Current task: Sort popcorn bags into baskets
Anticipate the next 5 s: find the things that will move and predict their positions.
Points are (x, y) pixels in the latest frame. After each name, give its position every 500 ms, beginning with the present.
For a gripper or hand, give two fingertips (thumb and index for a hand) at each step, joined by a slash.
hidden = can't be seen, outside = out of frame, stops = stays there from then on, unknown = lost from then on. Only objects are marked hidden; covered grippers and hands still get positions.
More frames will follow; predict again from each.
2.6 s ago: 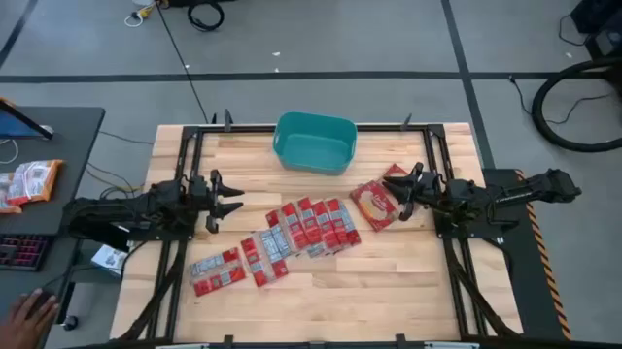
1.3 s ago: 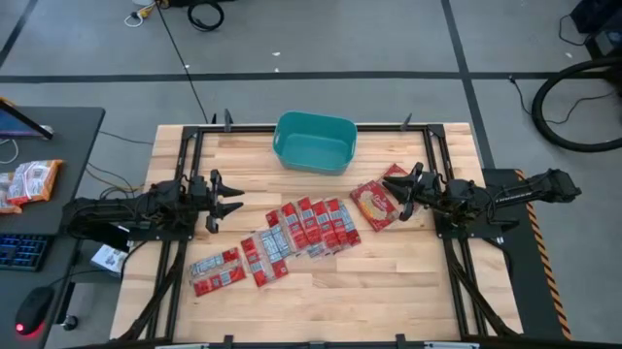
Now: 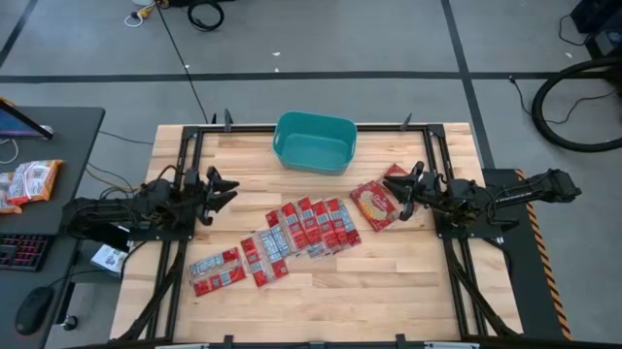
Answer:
red popcorn bag: (288, 231) (288, 231) (288, 231) (288, 231) (288, 231) (288, 231) (289, 232) (290, 233) (304, 214) (323, 168) (328, 143)
red popcorn bag: (301, 224) (301, 224) (301, 224) (301, 224) (301, 224) (301, 224) (301, 224) (301, 224) (296, 224) (289, 225) (284, 226)
robot's left gripper: (240, 183)/(238, 192) (252, 197)/(251, 204) (269, 210)/(270, 217) (278, 214)/(279, 223) (282, 207)/(285, 216) (278, 203)/(281, 213) (281, 215)/(282, 224) (282, 220)/(282, 221) (292, 203)/(292, 204) (312, 153)/(312, 154) (317, 128)/(317, 128)
robot's right gripper: (382, 182)/(384, 177) (382, 188)/(382, 183) (369, 195)/(370, 191) (363, 195)/(364, 190) (352, 201)/(352, 195) (341, 212)/(341, 207) (339, 212)/(339, 207) (339, 212)/(339, 207) (348, 200)/(348, 195) (354, 197)/(355, 192) (354, 196)/(355, 191)

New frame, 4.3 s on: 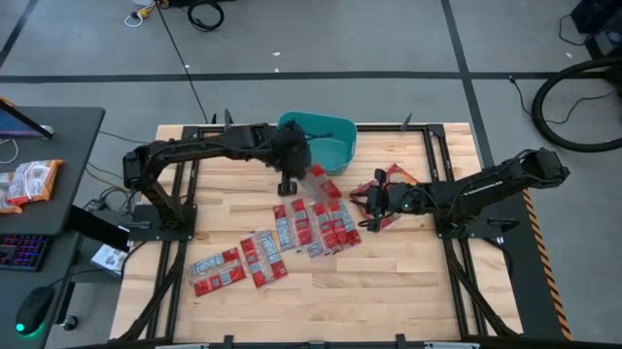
red popcorn bag: (319, 184) (328, 144) (327, 141) (323, 147) (320, 151) (318, 152) stops
hand on the left: outside outside (275, 333)/(262, 315) (282, 323)/(273, 307) (287, 318)/(280, 302) outside outside outside outside outside outside
robot's left gripper: (306, 171)/(306, 172) (314, 135)/(314, 135) (318, 128)/(317, 129) (326, 132)/(326, 132) (310, 142)/(309, 143) (307, 132)/(301, 140) (309, 158)/(310, 167) (309, 199)/(310, 208) (311, 208)/(313, 217) (314, 200)/(315, 209) (323, 227)/(324, 241)

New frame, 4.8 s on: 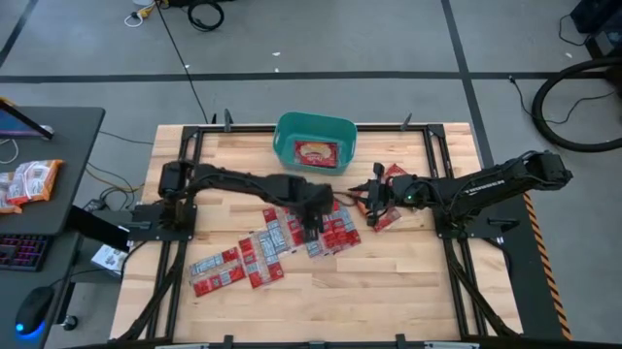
red popcorn bag: (319, 230) (319, 230) (319, 230) (318, 229) (317, 227) (316, 227) (315, 221) (313, 202) (317, 155) (320, 138) (319, 148)
robot's left gripper: (317, 217)/(318, 226) (324, 238)/(328, 254) (333, 241)/(340, 255) (320, 240)/(325, 253) (312, 240)/(315, 251) (313, 243)/(314, 243) (309, 238)/(309, 238) (306, 203)/(306, 203) (316, 148)/(316, 148) (323, 135)/(323, 135) (311, 142)/(312, 142)
robot's right gripper: (348, 195)/(348, 190) (350, 199)/(351, 194) (353, 212)/(354, 206) (354, 218)/(355, 213) (353, 219)/(354, 213) (354, 221)/(354, 216) (354, 221)/(354, 216) (353, 222)/(353, 216) (353, 222)/(353, 217) (356, 228)/(355, 222) (356, 230)/(355, 225)

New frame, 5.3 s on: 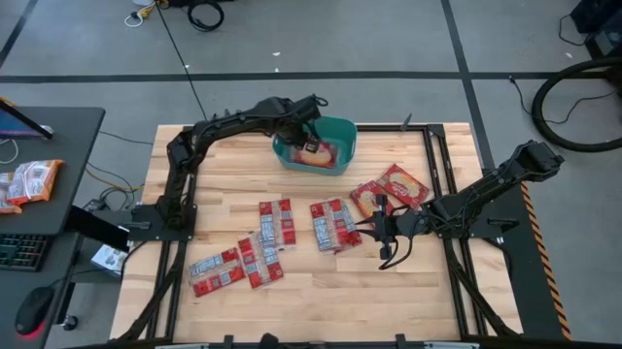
red popcorn bag: (329, 225) (329, 225) (329, 225) (329, 225) (329, 225) (330, 224) (330, 223) (329, 203) (326, 172) (325, 151) (325, 139)
robot's left gripper: (294, 144)/(300, 146) (313, 155)/(318, 163) (314, 208)/(317, 219) (329, 229)/(334, 245) (330, 236)/(334, 252) (327, 237)/(330, 253) (324, 239)/(326, 247) (323, 236)/(323, 236) (317, 189)/(317, 189) (316, 132)/(316, 133) (326, 138)/(326, 138)

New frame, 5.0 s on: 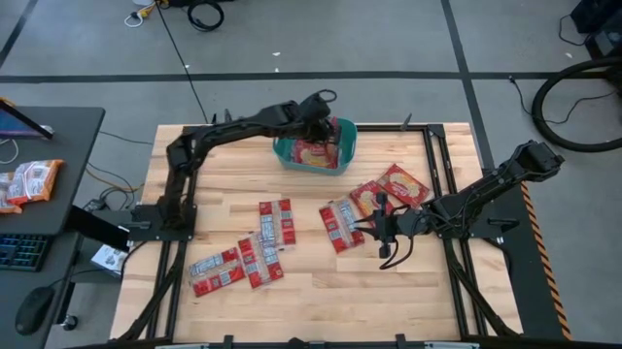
robot's left gripper: (326, 138)/(326, 138) (306, 144)/(308, 144) (303, 152)/(311, 158) (310, 208)/(311, 217) (293, 246)/(296, 255) (254, 273)/(260, 287) (228, 282)/(234, 293) (217, 281)/(223, 292) (216, 279)/(223, 289) (214, 276)/(220, 287) (215, 281)/(217, 284)

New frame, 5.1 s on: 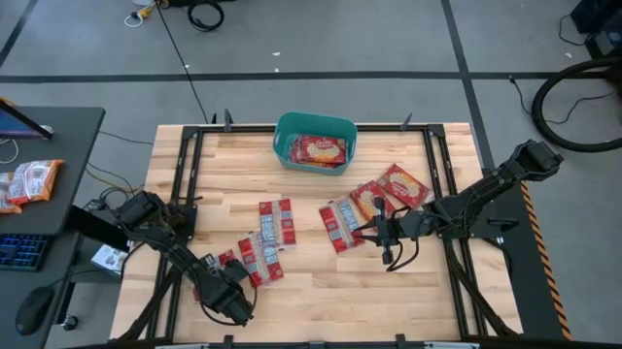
red popcorn bag: (215, 272) hidden (285, 245) (289, 226) (294, 206) (298, 187) (298, 188) (301, 188) (308, 176) (311, 141) (316, 131)
robot's left gripper: (217, 284)/(217, 284) (238, 286)/(239, 286) (283, 258)/(283, 258) (301, 218)/(301, 218) (302, 188)/(302, 188) (294, 189)/(293, 190) (293, 192)/(293, 192) (295, 186)/(294, 190) (289, 157)/(289, 166) (281, 151)/(283, 160) (279, 158)/(283, 167)
robot's right gripper: (355, 236)/(354, 231) (357, 248)/(356, 242) (347, 242)/(345, 229) (346, 220)/(346, 208) (340, 195)/(341, 182) (325, 185)/(325, 171) (311, 195)/(309, 185) (315, 191)/(315, 189) (322, 180)/(322, 178) (321, 141)/(321, 139) (325, 139)/(326, 138)

